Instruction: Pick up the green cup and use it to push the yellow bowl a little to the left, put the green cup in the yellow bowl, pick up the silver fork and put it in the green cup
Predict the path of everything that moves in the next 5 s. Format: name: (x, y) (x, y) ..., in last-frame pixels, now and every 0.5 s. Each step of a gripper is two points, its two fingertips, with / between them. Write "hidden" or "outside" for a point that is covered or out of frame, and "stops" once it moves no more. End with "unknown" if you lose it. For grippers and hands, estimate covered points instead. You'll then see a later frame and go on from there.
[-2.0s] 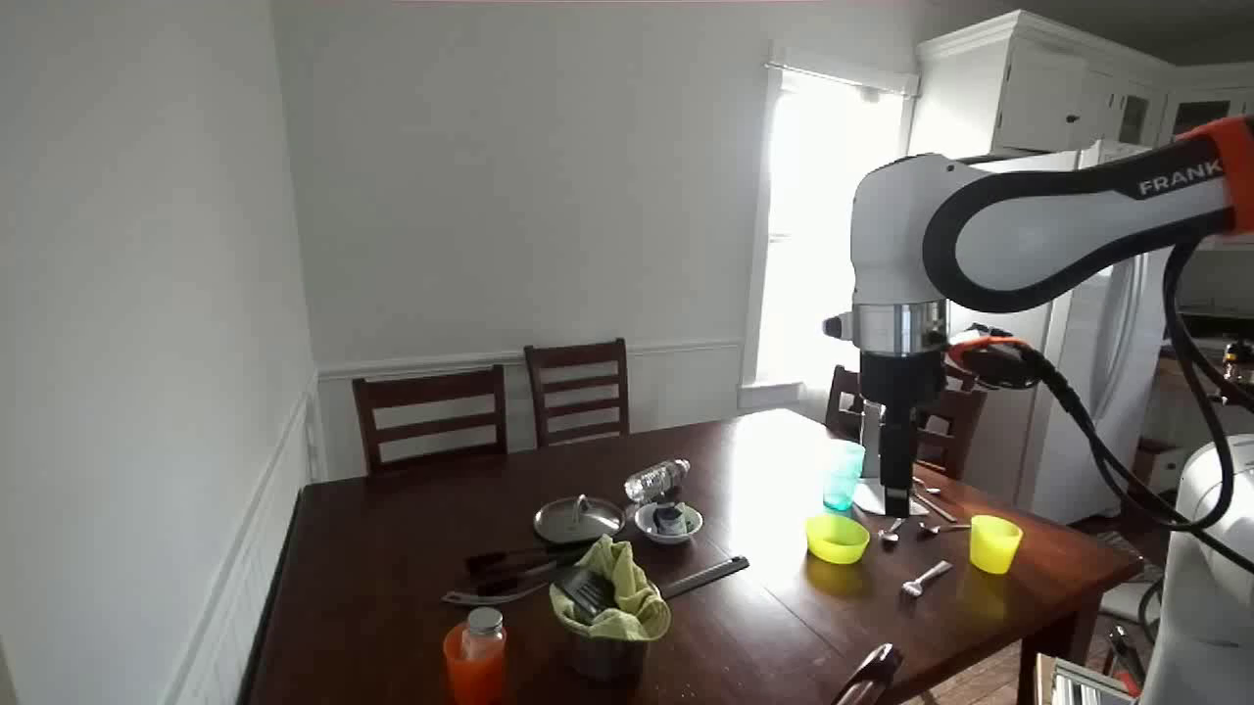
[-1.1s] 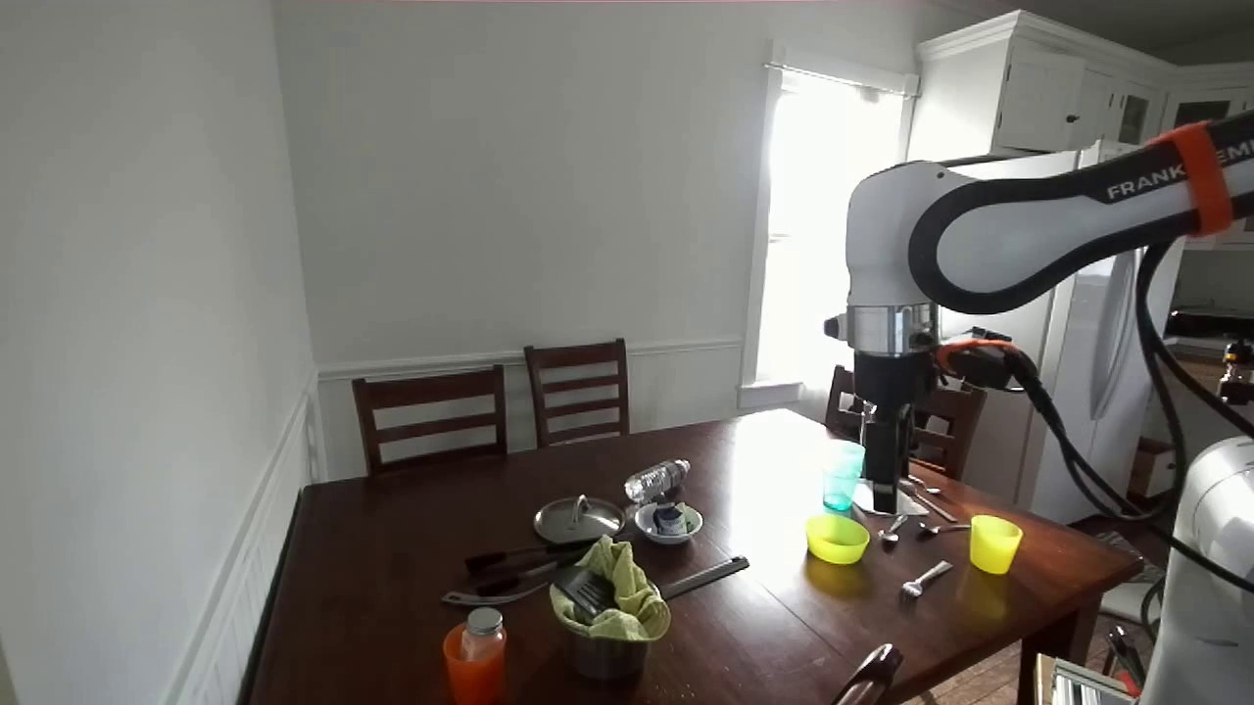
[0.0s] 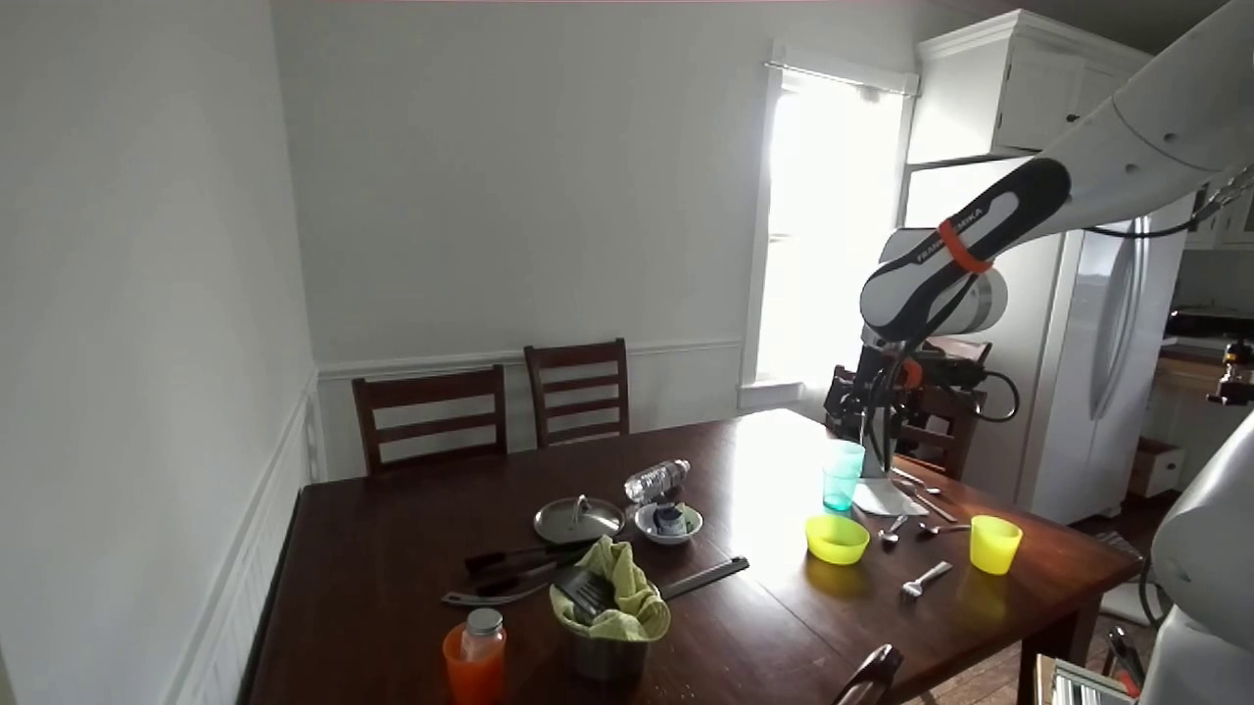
gripper: (890, 435)/(841, 435) (912, 433)/(861, 429) (911, 434)/(861, 429) (908, 430)/(858, 423) (904, 441)/(855, 437) (909, 440)/(864, 437) (901, 441)/(858, 433) (897, 450)/(855, 441) (889, 458)/(848, 448) (880, 463)/(855, 457) (869, 460)/(867, 460)

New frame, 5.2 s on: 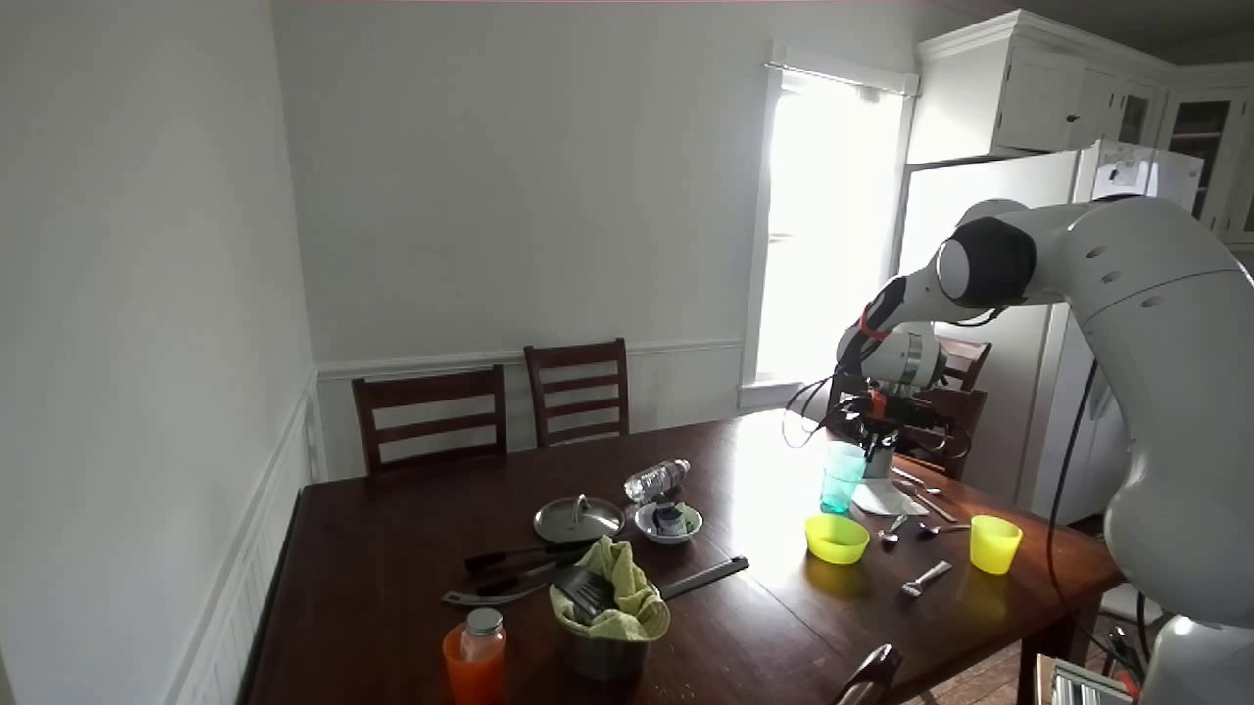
translucent green cup: (841, 478) (834, 466) (830, 457) (836, 466) (843, 495) (835, 510) (809, 508) (790, 507) (786, 510) stops
yellow bowl: (837, 539) (837, 539) (837, 539) (837, 539) (837, 539) (836, 539) (814, 537) (791, 534) stops
gripper: (870, 461)/(868, 460) (864, 457)/(862, 457) (858, 438)/(856, 437) (866, 445)/(864, 444) (875, 471)/(873, 471) (862, 487)/(860, 487) (838, 486)/(836, 486) (807, 484)/(805, 483) (813, 484)/(796, 482) (838, 462)/(798, 453) (890, 453)/(840, 445)

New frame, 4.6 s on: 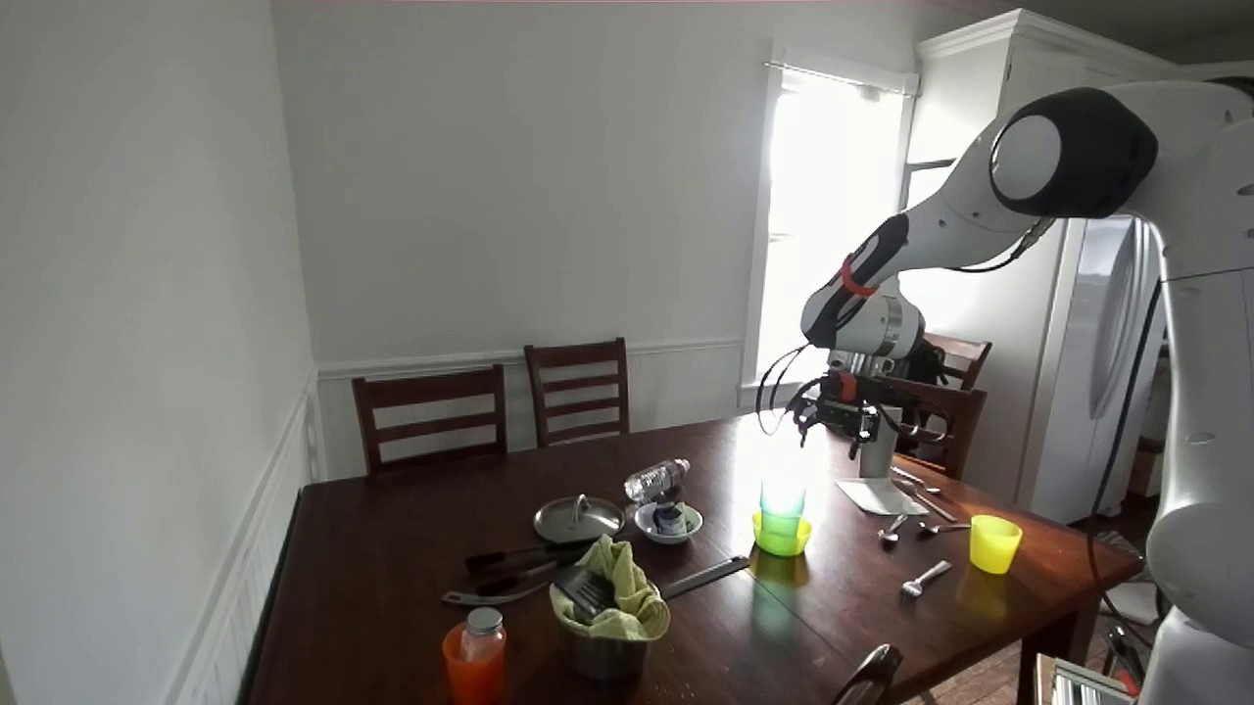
gripper: (851, 458)/(805, 448) (893, 453)/(842, 445) (895, 460)/(844, 453) (916, 502)/(861, 497) (931, 546)/(878, 551) (930, 550)/(879, 558) (929, 560)/(884, 577) (936, 573)/(894, 594) (929, 573)/(890, 597) (913, 581)/(887, 601) (904, 589)/(897, 595)

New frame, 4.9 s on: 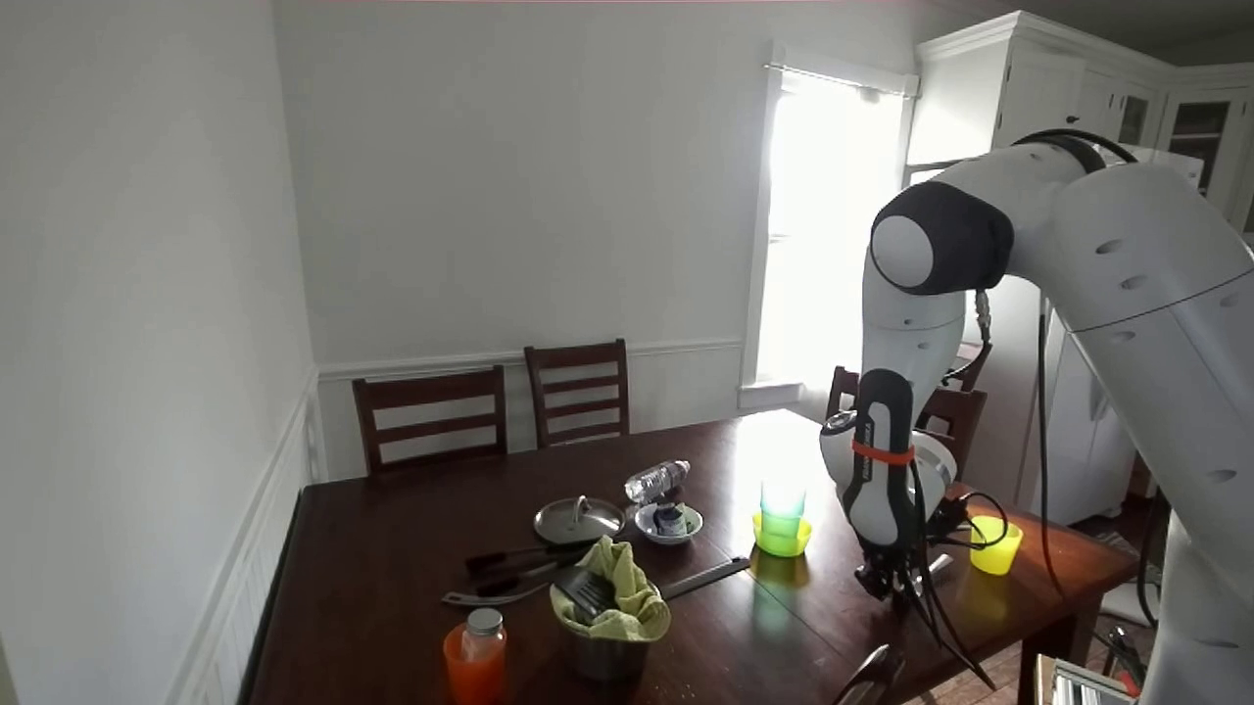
gripper: (904, 590)/(896, 598) (913, 584)/(908, 589) (910, 570)/(905, 574) (870, 525)/(864, 528) (875, 512)/(857, 519) (932, 530)/(885, 538) (946, 539)/(894, 545) (948, 543)/(894, 542) (963, 548)/(910, 535) (956, 556)/(905, 540) (941, 561)/(900, 548)

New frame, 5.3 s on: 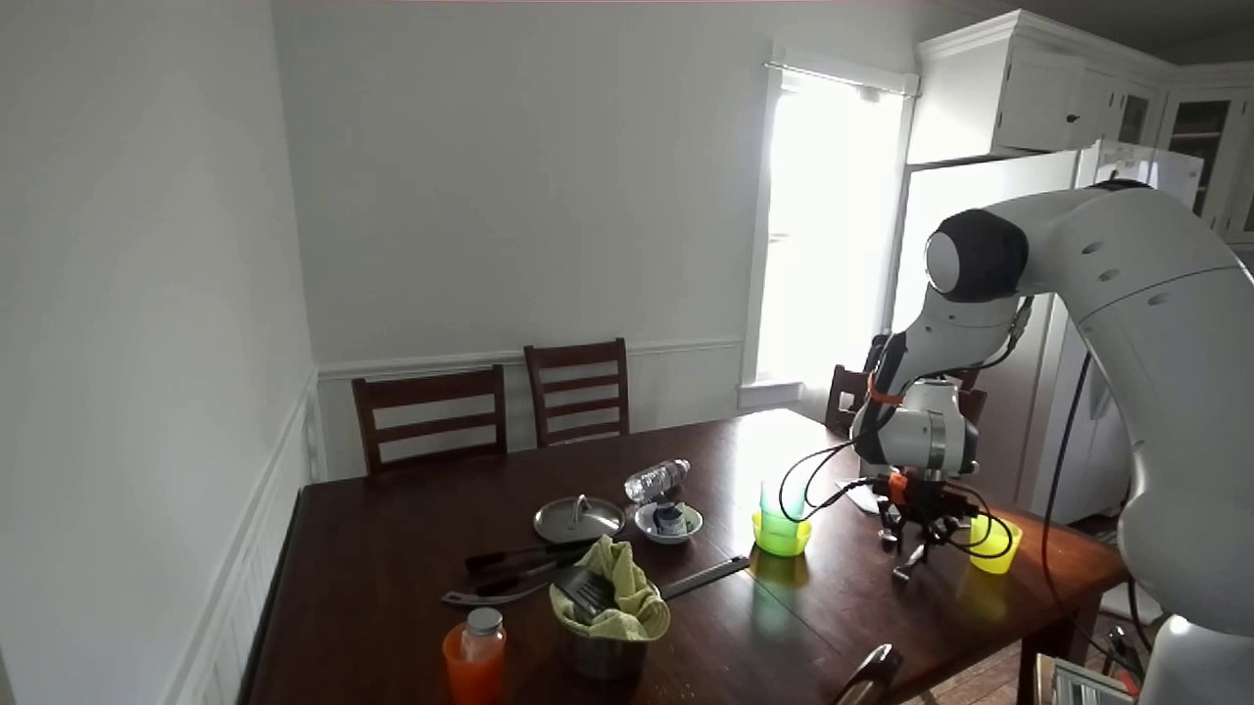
silver fork: (913, 560) (908, 558) (903, 556) (896, 541) (893, 515) (892, 487) (883, 476) (860, 457) (840, 450) (822, 449) (804, 449)
gripper: (925, 557)/(901, 549) (912, 553)/(904, 550) (908, 553)/(899, 551) (900, 544)/(891, 542) (898, 517)/(890, 515) (893, 487)/(884, 486) (889, 481)/(880, 479) (860, 442)/(852, 441) (825, 419)/(817, 419) (804, 413)/(796, 414) (796, 413)/(788, 413)

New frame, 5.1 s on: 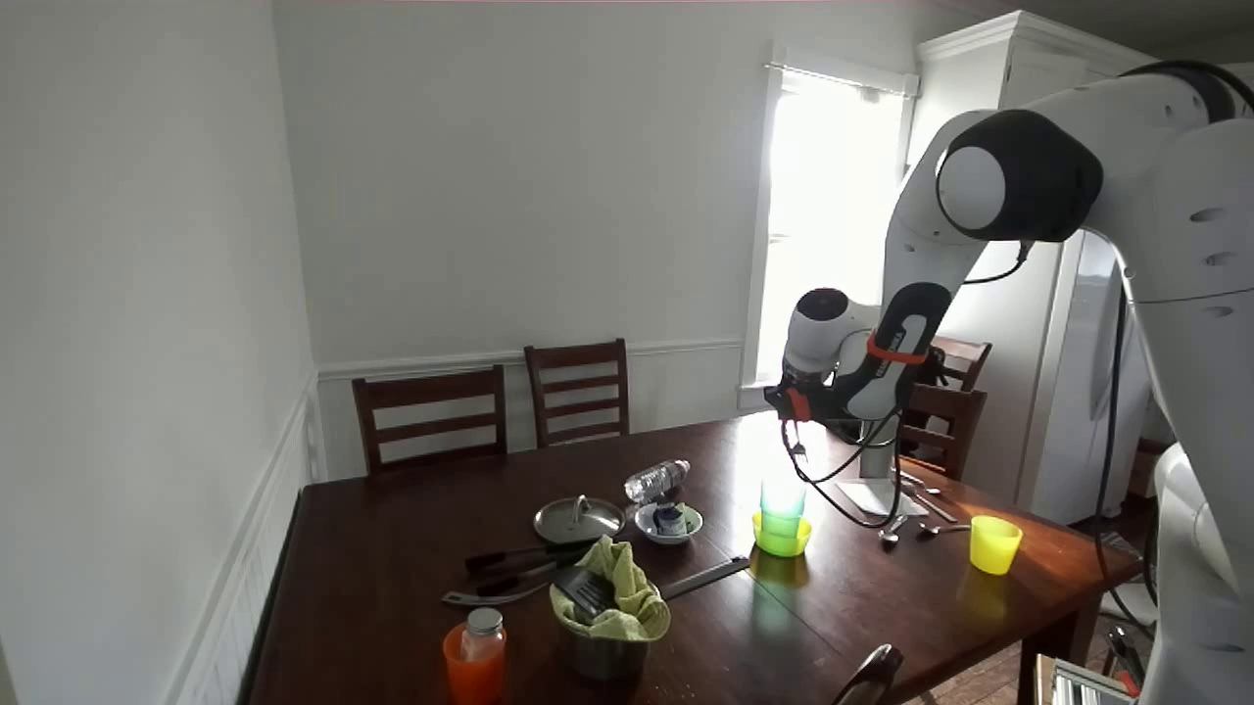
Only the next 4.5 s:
silver fork: (799, 448) (795, 451) (785, 461) (781, 476) (780, 489) (781, 498) (782, 502) (782, 507) (782, 513) (784, 517)
gripper: (796, 414)/(788, 414) (794, 415)/(786, 415) (778, 421)/(770, 421) (771, 432)/(764, 434) (764, 440)/(757, 442) (765, 450)/(758, 452) (763, 453)/(756, 456) (760, 454)/(754, 456) (760, 450)/(753, 453) (770, 455)/(763, 457)

